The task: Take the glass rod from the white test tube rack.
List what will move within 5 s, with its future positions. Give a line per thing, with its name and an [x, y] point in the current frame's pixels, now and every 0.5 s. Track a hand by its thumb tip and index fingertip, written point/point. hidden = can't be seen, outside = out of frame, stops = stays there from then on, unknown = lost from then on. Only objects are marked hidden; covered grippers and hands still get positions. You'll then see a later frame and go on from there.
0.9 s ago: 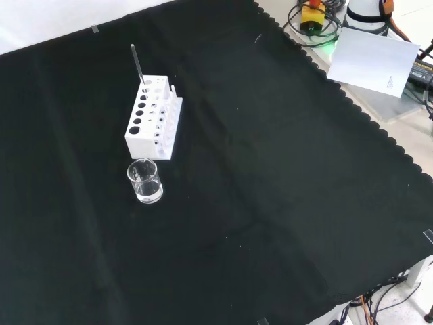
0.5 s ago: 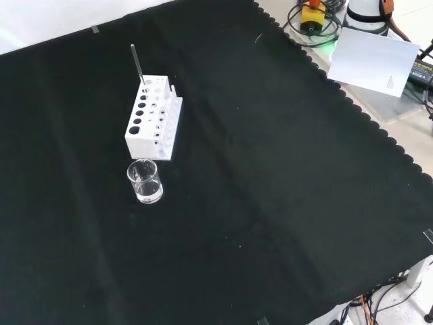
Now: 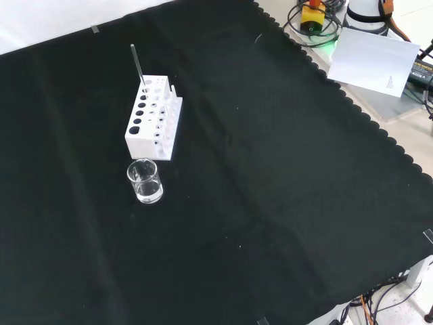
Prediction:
white and black robot hand: outside outside outside outside outside [144, 3]/[99, 0] [132, 15]/[89, 2] [127, 30]/[96, 22] [133, 40]/[105, 32] [138, 49]/[112, 42] [140, 57]/[116, 50]

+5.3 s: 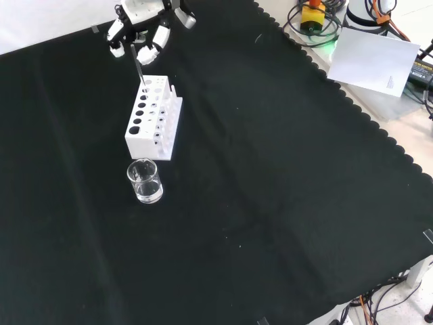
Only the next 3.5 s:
glass rod: [141, 77] [141, 77] [141, 77] [141, 77] [141, 67] [141, 56] [146, 40] [149, 28]
white and black robot hand: [142, 60]/[120, 54] [141, 59]/[124, 54] [141, 58]/[127, 54] [140, 57]/[131, 53] [142, 45]/[133, 39] [143, 33]/[133, 26] [151, 18]/[142, 12] [158, 6]/[150, 0]

